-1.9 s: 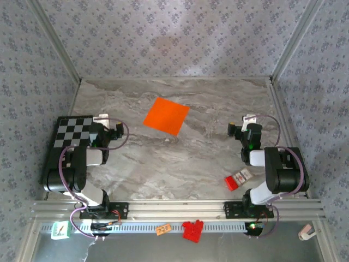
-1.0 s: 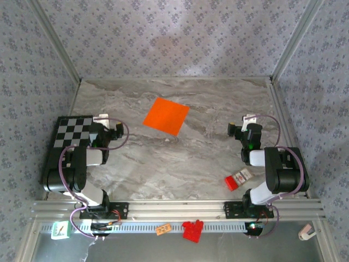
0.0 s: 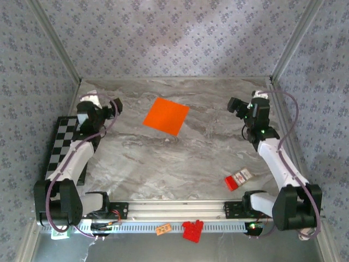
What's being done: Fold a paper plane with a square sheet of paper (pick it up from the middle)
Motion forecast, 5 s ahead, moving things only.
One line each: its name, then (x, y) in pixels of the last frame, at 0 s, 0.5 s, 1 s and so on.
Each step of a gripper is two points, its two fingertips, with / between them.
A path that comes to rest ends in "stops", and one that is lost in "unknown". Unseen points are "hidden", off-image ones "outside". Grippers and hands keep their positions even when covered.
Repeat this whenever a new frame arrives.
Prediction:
orange paper sheet: (166, 116) (166, 116) (166, 116) (167, 128) (168, 140) (169, 147) (169, 147) (169, 147) (170, 146) (173, 143) (176, 140)
robot's left gripper: (99, 105)/(117, 100) (113, 110)/(127, 102) (114, 112)/(128, 104) (116, 112)/(130, 104) (128, 116)/(141, 109) (148, 134)/(165, 132) (160, 146)/(177, 148) (160, 147)/(177, 148) (162, 148)/(176, 149) (166, 148)/(172, 147) (177, 133)/(181, 131)
robot's right gripper: (234, 100)/(253, 107) (184, 113)/(198, 118) (160, 116)/(174, 120) (158, 125)/(172, 127) (164, 156)/(179, 154) (186, 137)/(203, 140) (202, 138)/(218, 146) (202, 137)/(218, 146) (201, 138)/(217, 147) (202, 135)/(217, 145) (196, 126)/(207, 134)

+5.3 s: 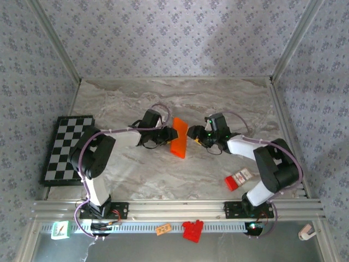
orange paper sheet: (178, 139) (177, 139) (176, 140) (175, 141) (174, 141) stops
robot's left gripper: (175, 139)/(178, 137) (171, 142)/(174, 140) (167, 144)/(174, 140) (163, 143)/(173, 139) (163, 144)/(174, 141) (163, 144)/(171, 142) stops
robot's right gripper: (187, 134)/(195, 139) (181, 140)/(182, 141) (181, 142)/(182, 143) (179, 141)/(181, 142) (180, 141)/(183, 142) (188, 135)/(191, 138) (189, 138)/(193, 140) (190, 137)/(193, 139) (186, 139)/(190, 141) (179, 141)/(182, 143) (176, 143)/(179, 144)

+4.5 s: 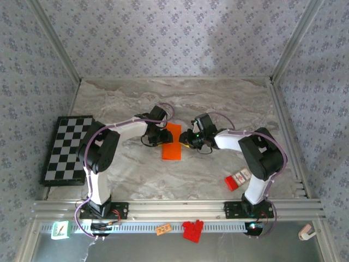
robot's left gripper: (163, 145)/(170, 143) (163, 145)/(170, 143) (163, 145)/(171, 143) (159, 135)/(165, 132) (171, 145)/(174, 144) (167, 148)/(169, 147) (154, 146)/(156, 145) (167, 143)/(168, 142) (156, 140)/(158, 139) (165, 136)/(167, 135) (153, 133)/(155, 132)

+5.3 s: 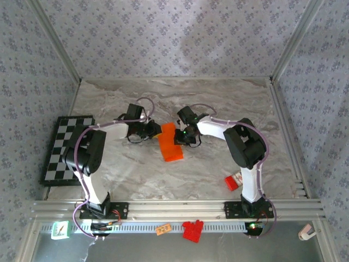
robot's left gripper: (160, 133)/(162, 132) (158, 127)/(160, 126) (154, 124)/(155, 123) (162, 133)/(164, 132) (151, 124)/(152, 123) (162, 148)/(164, 147) (167, 151)/(169, 150) (159, 155)/(160, 154) (169, 155)/(170, 155) (162, 162)/(163, 161) (163, 151)/(164, 150)

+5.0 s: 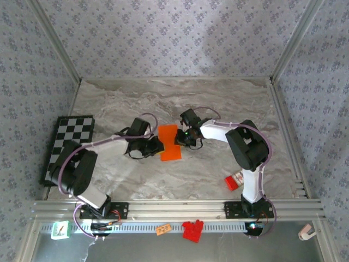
robot's left gripper: (163, 151)/(164, 150) (161, 160)/(163, 159) (158, 148)/(163, 146) (165, 140)/(168, 137) (164, 140)/(167, 137) (164, 141)/(166, 138) (165, 140)/(167, 138) (165, 140)/(167, 138) (166, 140)/(168, 138) (167, 137)/(171, 134) (168, 138)/(171, 136)
robot's right gripper: (178, 147)/(179, 147) (178, 147)/(179, 148) (176, 143)/(178, 144) (184, 142)/(190, 145) (183, 153)/(190, 156) (180, 154)/(186, 156) (179, 153)/(184, 155) (180, 152)/(183, 154) (182, 152)/(182, 152) (186, 156)/(186, 156) (186, 156)/(186, 156)

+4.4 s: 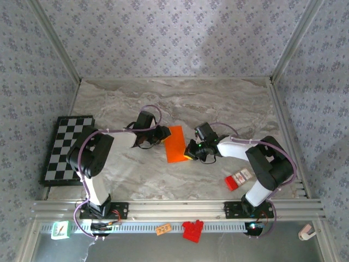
robot's right gripper: (185, 155)/(185, 155) (186, 156)/(186, 156) (182, 152)/(183, 152) (176, 148)/(176, 148) (173, 147)/(173, 147) stops

